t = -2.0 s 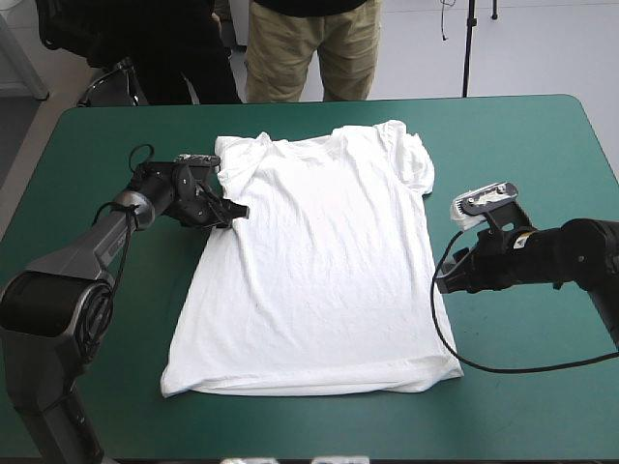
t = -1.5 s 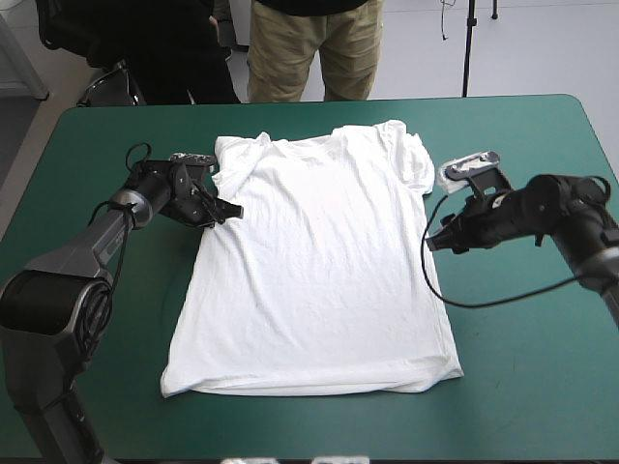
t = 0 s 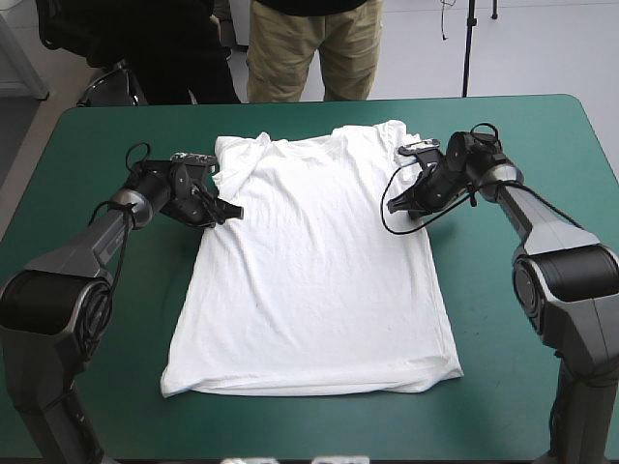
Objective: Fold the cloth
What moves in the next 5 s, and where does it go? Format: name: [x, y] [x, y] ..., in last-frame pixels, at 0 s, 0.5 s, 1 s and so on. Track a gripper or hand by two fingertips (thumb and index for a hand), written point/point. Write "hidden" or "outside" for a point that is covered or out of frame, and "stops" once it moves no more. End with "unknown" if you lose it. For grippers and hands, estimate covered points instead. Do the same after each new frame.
white t-shirt: [313, 268] [315, 258] [313, 203] [312, 159] [314, 165] [318, 179] [320, 196] [316, 259] [317, 280] [319, 284] [319, 285]
left gripper: [220, 224]/[218, 220] [215, 197]/[213, 193] [185, 121]/[182, 117] [179, 76]/[175, 72] [187, 119]/[184, 115] [198, 175]/[195, 172] [205, 233]/[202, 229] [193, 318]/[190, 313] [192, 349]/[190, 344] [189, 324]/[186, 301] [188, 296]/[185, 267]
right gripper: [413, 216]/[415, 211] [417, 188]/[420, 184] [447, 129]/[450, 124] [451, 92]/[455, 87] [447, 133]/[451, 128] [442, 186]/[445, 182] [437, 239]/[440, 236] [447, 325]/[450, 320] [450, 353]/[453, 348] [473, 319]/[480, 297] [470, 282]/[470, 252]

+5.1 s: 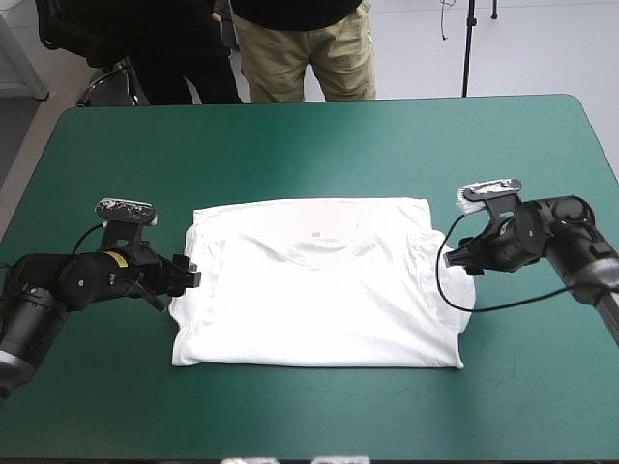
left gripper: [189, 289]/[186, 260] [193, 287]/[190, 259] [192, 290]/[189, 262] [190, 288]/[187, 260] [189, 290]/[186, 262] [186, 305]/[185, 276] [183, 342]/[184, 311] [189, 358]/[189, 343] [189, 362]/[187, 358] stops
right gripper: [466, 273]/[463, 242] [466, 277]/[453, 254] [465, 266]/[462, 258] [441, 260]/[442, 256] [391, 284]/[390, 279] [397, 296]/[388, 285] [433, 323]/[438, 290] [449, 369]/[459, 336] [451, 372]/[459, 349] [454, 367]/[452, 358] [450, 373]/[451, 367]

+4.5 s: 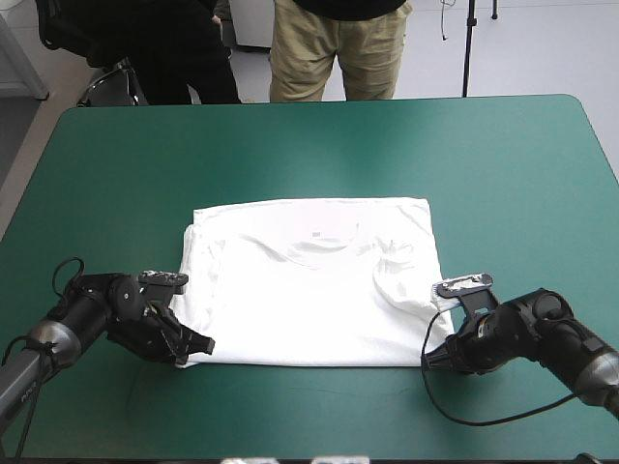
white t-shirt: [313, 285] [313, 288] [314, 284] [313, 266] [311, 251] [310, 246] stops
left gripper: [189, 362]/[187, 358] [188, 359]/[186, 355] [186, 342]/[183, 338] [190, 288]/[187, 284] [203, 239]/[201, 234] [212, 222]/[210, 217] [200, 220]/[201, 202] [231, 233]/[233, 213] [293, 251]/[294, 244] [304, 255]/[305, 249] [302, 254]/[303, 248]
right gripper: [454, 366]/[452, 359] [450, 373]/[451, 367] [451, 361]/[454, 357] [449, 303]/[452, 298] [434, 243]/[436, 238] [430, 217]/[432, 212] [447, 207]/[445, 188] [454, 210]/[450, 182] [448, 227]/[443, 199] [427, 240]/[426, 228] [421, 228]/[422, 221]

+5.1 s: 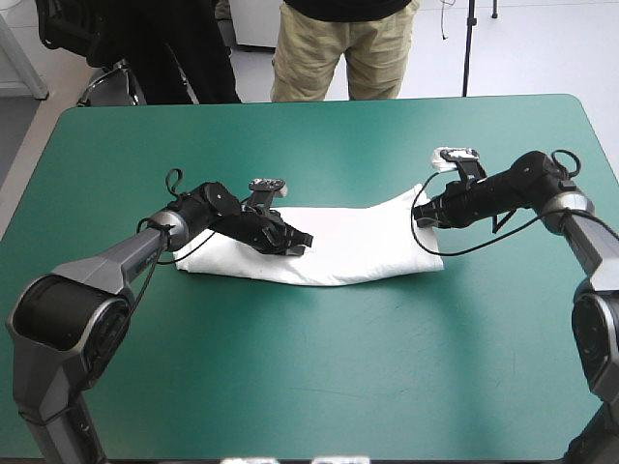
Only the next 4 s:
white t-shirt: [310, 242] [280, 241] [254, 240] [248, 243] [243, 246] [243, 246] [260, 245] [360, 240] [459, 235]
left gripper: [302, 253]/[303, 247] [225, 231]/[224, 226] [162, 213]/[159, 208] stops
right gripper: [421, 224]/[422, 218] [328, 218]/[329, 213] [249, 214]/[249, 209] [234, 224]/[228, 216] [232, 232]/[220, 222] [297, 236]/[283, 225] [330, 253]/[322, 238] [424, 248]/[419, 237] [518, 244]/[517, 237]
hand on the left: outside outside [107, 28]/[105, 38] [118, 14]/[115, 22] [120, 2]/[117, 8] [83, 3]/[78, 9] outside outside outside
hand on the right: outside outside [197, 33]/[194, 41] [169, 16]/[171, 23] [143, 3]/[150, 8] [134, 6]/[144, 11] outside outside outside

